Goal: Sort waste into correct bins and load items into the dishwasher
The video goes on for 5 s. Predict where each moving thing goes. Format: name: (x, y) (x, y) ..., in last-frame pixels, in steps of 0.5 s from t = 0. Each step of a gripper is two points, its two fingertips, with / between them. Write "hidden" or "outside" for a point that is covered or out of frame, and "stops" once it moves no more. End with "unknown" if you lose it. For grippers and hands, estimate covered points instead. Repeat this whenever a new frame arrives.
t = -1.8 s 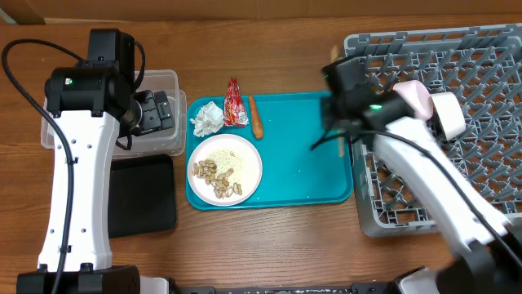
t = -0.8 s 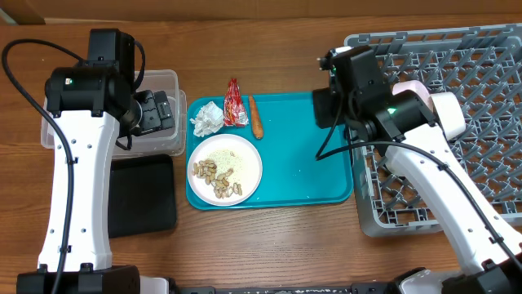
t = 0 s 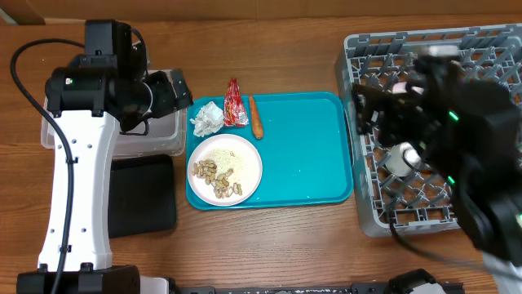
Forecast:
orange carrot: (256, 118) (256, 118) (256, 118) (256, 118) (256, 118) (256, 118) (256, 118) (257, 118) (259, 122) (230, 124) (167, 145)
robot's left gripper: (150, 113)/(190, 95) (154, 113)/(194, 95) (155, 112)/(195, 94) (155, 112)/(195, 94) (156, 112)/(195, 94) (156, 112)/(195, 94) (219, 96)/(256, 87) (248, 113)/(272, 109) (261, 125)/(268, 123) (242, 115)/(248, 112) (153, 147)/(160, 142)
robot's right gripper: (354, 90)/(405, 85) (356, 106)/(407, 102) (388, 112)/(443, 109) (376, 160)/(421, 158) (363, 169)/(404, 162) stops

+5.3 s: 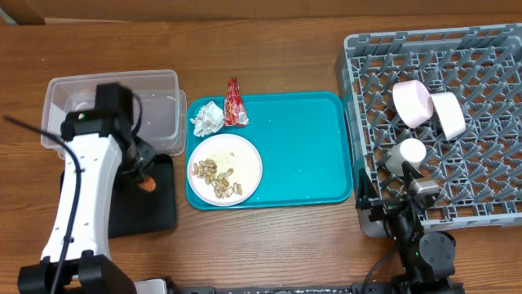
orange carrot: (141, 176) (148, 190) (155, 205) hidden hidden hidden (157, 208) (157, 208) hidden hidden (157, 208)
red wrapper: (235, 105) (235, 105) (235, 105) (235, 105) (235, 105) (239, 109) (169, 104) (148, 120) stops
crumpled white napkin: (207, 119) hidden hidden hidden (207, 119) (207, 119) (207, 119) (207, 119) (207, 119) (201, 116) (172, 98)
robot's left gripper: (135, 180)/(140, 174) (141, 198)/(154, 179) (196, 142)/(228, 132) (233, 94)/(266, 94) (225, 102)/(242, 102) (240, 103)/(240, 103) (148, 91)/(149, 90) (152, 93)/(173, 80) (213, 115)/(235, 116) (220, 118)/(220, 118) (185, 73)/(185, 73)

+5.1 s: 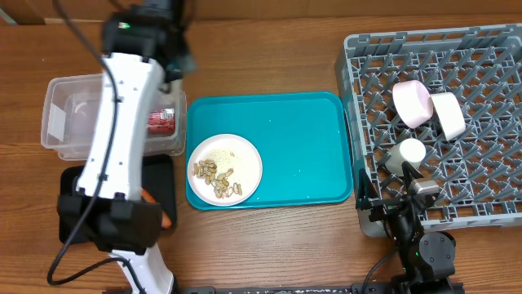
crumpled white napkin: (166, 95) (159, 105) (153, 113) (153, 113) (153, 113) (153, 113) hidden hidden hidden (153, 113) (153, 113)
pale pink plate: (224, 170) (224, 170) (224, 170) (224, 170) (225, 170) (226, 157) (202, 160) (172, 166) (141, 173) (140, 192) (134, 190)
rice and peanut scraps: (219, 173) (219, 173) (219, 173) (219, 173) (221, 172) (222, 157) (199, 162) (171, 172) (143, 183) (134, 209) (130, 211)
robot's left gripper: (166, 73)/(166, 73) (152, 97)/(179, 90) (250, 150)/(263, 153) (252, 175)/(265, 178) (254, 171)/(261, 174) (256, 168)/(256, 168) (260, 149)/(260, 149) (219, 139)/(219, 139) (173, 144)/(173, 144) (159, 163)/(160, 163) (138, 156)/(138, 156)

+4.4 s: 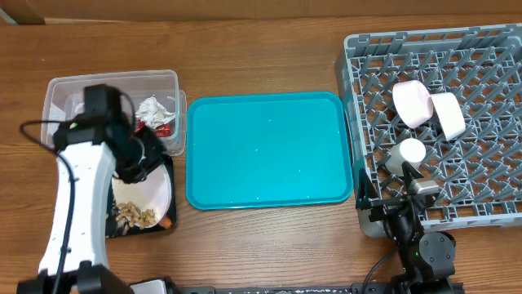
pale pink plate: (141, 193) (135, 190) (130, 188) (126, 159) (154, 141) (223, 118) (249, 72) (340, 74) (379, 72) (385, 60) (372, 73)
rice and peanut scraps: (135, 208) (130, 211) (126, 213) (124, 208) stops
robot's left gripper: (161, 162)/(162, 162) (142, 155)/(143, 155) (129, 173)/(129, 173) (124, 160)/(124, 160) (159, 147)/(159, 147) (240, 127)/(240, 127) (267, 87)/(267, 87) (366, 46)/(366, 46) (371, 74)/(371, 74) (385, 56)/(385, 56) (370, 68)/(370, 68)

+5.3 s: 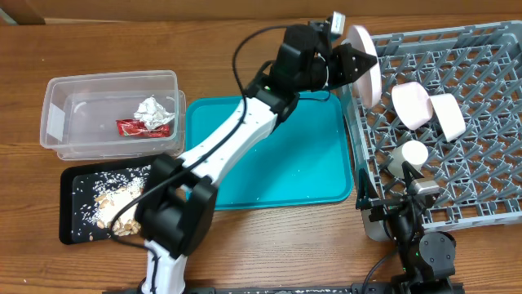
pale pink plate: (365, 67) (362, 41) (371, 68) (378, 90) stops
robot's left gripper: (373, 58)/(373, 58) (374, 44)/(375, 44) (379, 82)/(384, 80) (311, 77)/(346, 67) (134, 146)/(186, 132) (72, 195)/(134, 174) (76, 168)/(135, 150) (124, 163)/(171, 154) (143, 177)/(184, 171) (147, 175)/(188, 171) (147, 175)/(188, 171)

